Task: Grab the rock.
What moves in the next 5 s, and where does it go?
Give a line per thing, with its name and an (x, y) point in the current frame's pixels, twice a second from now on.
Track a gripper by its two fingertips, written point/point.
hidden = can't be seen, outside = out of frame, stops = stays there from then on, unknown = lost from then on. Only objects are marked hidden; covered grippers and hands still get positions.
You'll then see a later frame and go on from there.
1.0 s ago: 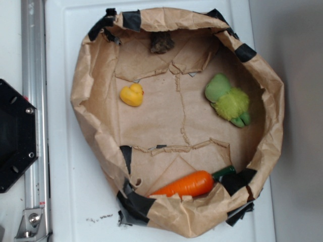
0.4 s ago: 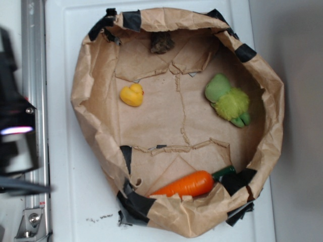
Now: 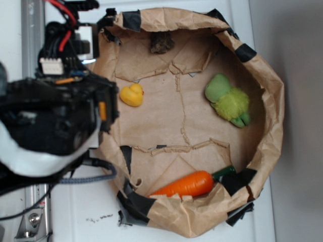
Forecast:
robot's right gripper: (94, 53)/(98, 117) (95, 52)/(98, 116) (141, 62)/(122, 115) (175, 64)/(148, 107) (188, 62)/(156, 98) (190, 55)/(154, 83) (182, 46)/(144, 70) (177, 37)/(139, 61) (183, 43)/(145, 62) (184, 42)/(148, 60) (176, 46)/(151, 59)

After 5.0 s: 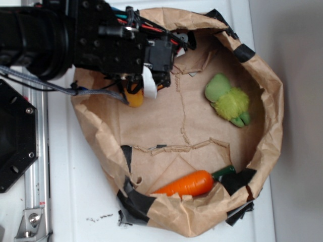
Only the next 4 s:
robot's right gripper: (176, 46)/(151, 59) (169, 49)/(156, 57) (173, 47)/(158, 57) (182, 38)/(144, 58) (176, 29)/(136, 48) (176, 35)/(138, 52) (185, 37)/(150, 52) (179, 40)/(150, 53) (180, 46)/(152, 61)

